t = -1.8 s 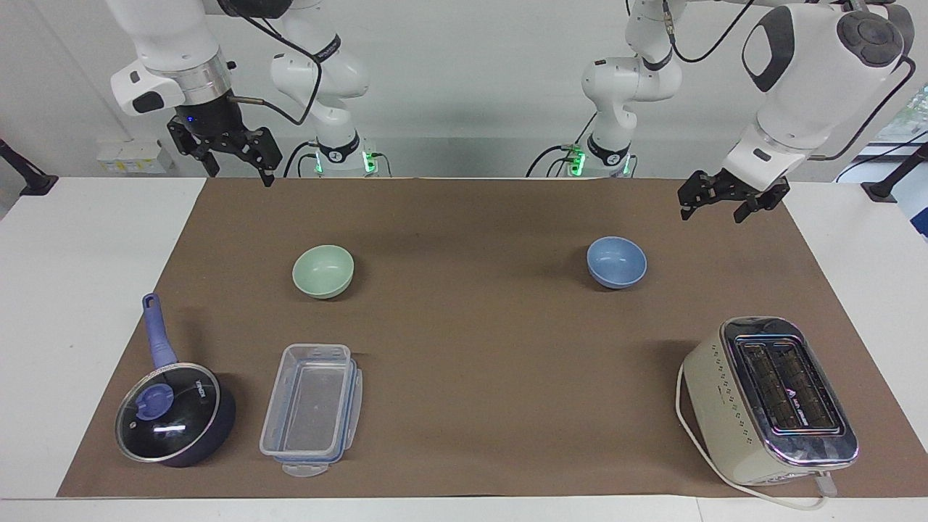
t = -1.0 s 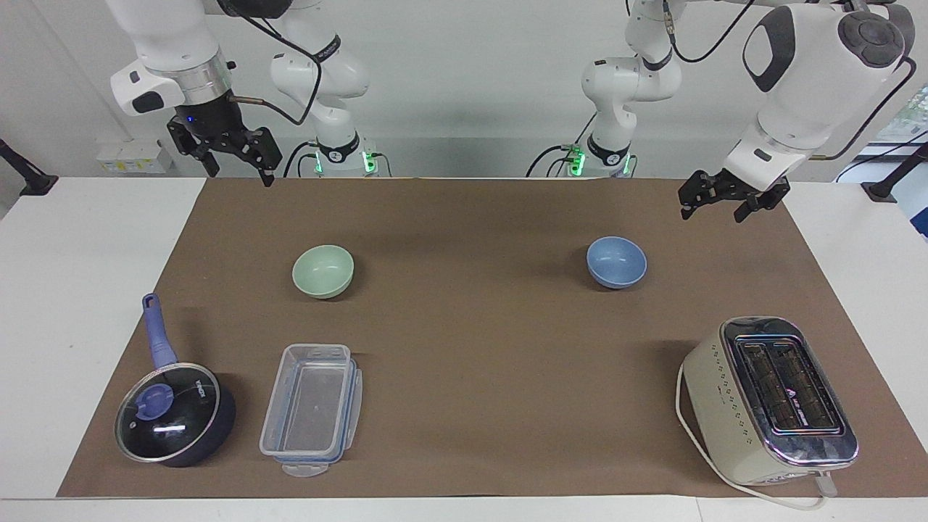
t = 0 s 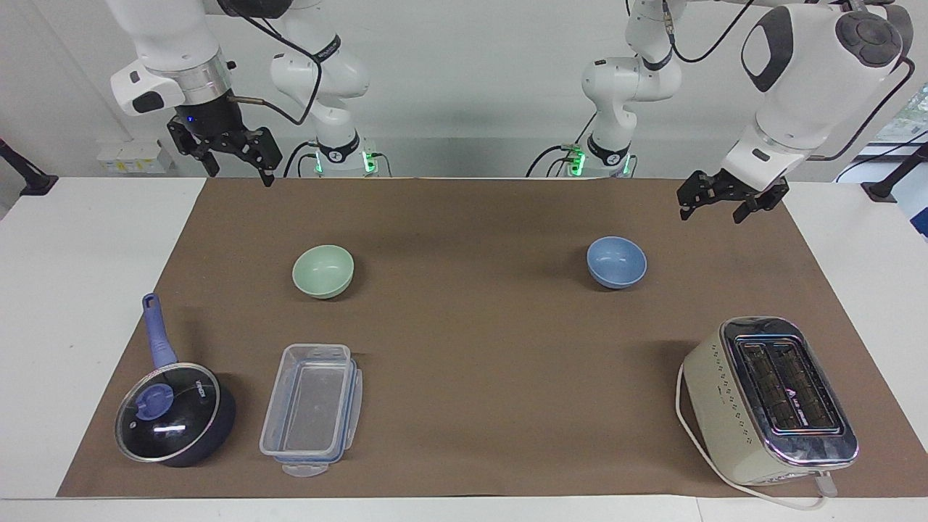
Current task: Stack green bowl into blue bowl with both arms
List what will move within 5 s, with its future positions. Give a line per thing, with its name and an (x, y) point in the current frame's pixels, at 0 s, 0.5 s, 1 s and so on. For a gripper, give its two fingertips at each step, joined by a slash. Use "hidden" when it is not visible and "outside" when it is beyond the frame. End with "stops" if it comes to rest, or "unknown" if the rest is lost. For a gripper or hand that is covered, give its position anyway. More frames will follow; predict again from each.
blue bowl: (616, 262) (616, 262) (616, 262) (616, 262) (616, 262) (616, 262) (617, 263) (619, 266) (619, 280) (622, 276) (579, 269)
robot's left gripper: (687, 216)/(736, 218) (685, 222)/(734, 224) (670, 220)/(719, 223) (657, 213)/(704, 217) (662, 240)/(706, 241) (654, 262)/(694, 261) (640, 277)/(677, 273) (640, 279)/(658, 277) (650, 278)/(651, 278) (656, 274)/(658, 274) (611, 269)/(613, 269)

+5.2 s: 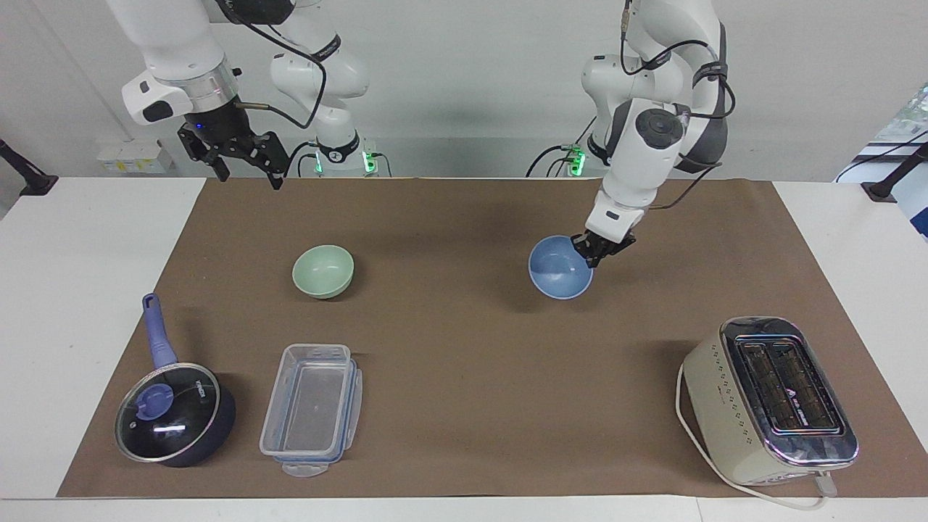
blue bowl: (561, 267) (511, 263) (495, 271) stops
robot's left gripper: (592, 266)/(593, 266) (540, 263)/(541, 263) (522, 272)/(523, 272) (512, 271)/(534, 268) (519, 259)/(556, 253) (571, 246)/(611, 238) (631, 245)/(674, 241) (685, 219)/(734, 218) (688, 216)/(739, 215) (692, 220)/(743, 218) (696, 220)/(749, 220)
robot's right gripper: (227, 178)/(276, 185) (226, 178)/(276, 185) (226, 178)/(276, 185) (226, 178)/(276, 185) (226, 178)/(276, 185) (222, 178)/(271, 186) (221, 181)/(271, 188) (233, 225)/(279, 231) (263, 253)/(303, 257) (277, 270)/(315, 275) (281, 271)/(318, 272)

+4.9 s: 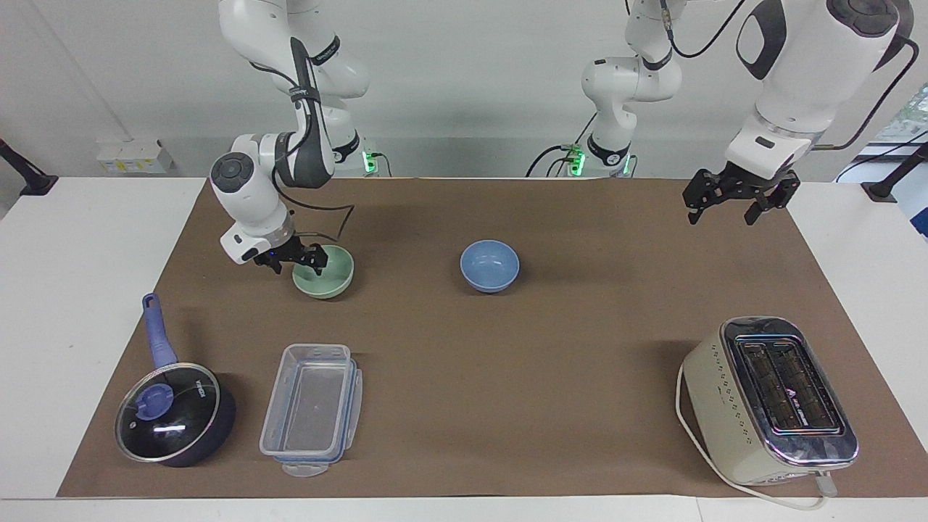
green bowl: (323, 271) (323, 271) (325, 270) (335, 258) (378, 231) (440, 227) (481, 242) (489, 249) (490, 255) stops
robot's right gripper: (280, 271)/(318, 273) (290, 273)/(313, 273) (297, 274)/(307, 274) (302, 261)/(304, 261) (350, 229)/(353, 229) (417, 227)/(419, 227) (451, 246)/(453, 246) (459, 250)/(461, 250) (460, 257)/(462, 257) (455, 257)/(466, 257) (436, 251)/(475, 250)

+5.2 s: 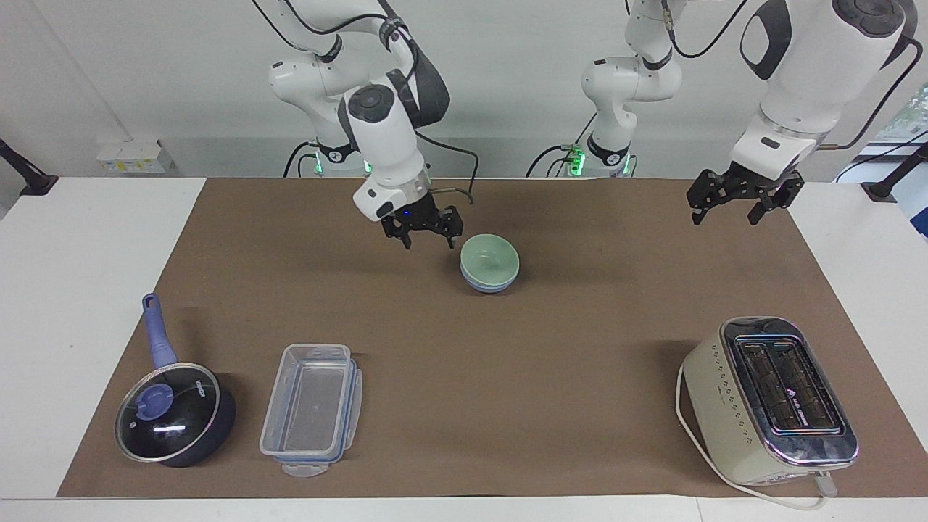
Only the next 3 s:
robot's right gripper: (406, 245)/(447, 245) (296, 226)/(342, 227) (207, 182)/(257, 190) (198, 172)/(250, 180) (204, 179)/(256, 187) (210, 182)/(261, 190) (211, 182)/(262, 190)

